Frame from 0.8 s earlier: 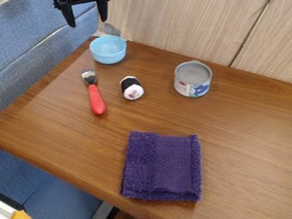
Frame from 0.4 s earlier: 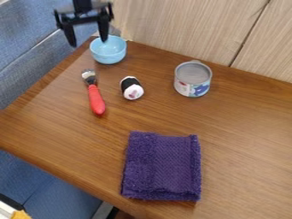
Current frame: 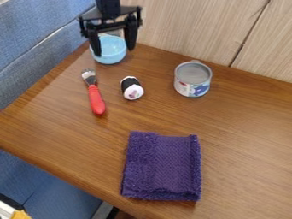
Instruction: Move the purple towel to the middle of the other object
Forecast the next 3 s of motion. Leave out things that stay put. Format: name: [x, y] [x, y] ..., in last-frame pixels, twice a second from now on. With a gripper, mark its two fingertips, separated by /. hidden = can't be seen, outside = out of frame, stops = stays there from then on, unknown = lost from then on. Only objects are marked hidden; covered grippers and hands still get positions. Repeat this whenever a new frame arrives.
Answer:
purple towel: [162, 166] [162, 166] [162, 166] [163, 163] [168, 144] [152, 117] [145, 93]
black and white toy sushi roll: [132, 88] [132, 88] [132, 88] [132, 88] [132, 88] [130, 82] [121, 70]
black robot gripper: [98, 56]/[131, 50] [122, 113]/[159, 105] [130, 164]/[173, 153] [142, 174]/[183, 163] [156, 155]/[191, 147] [139, 118]/[169, 111] [130, 93]/[156, 85]

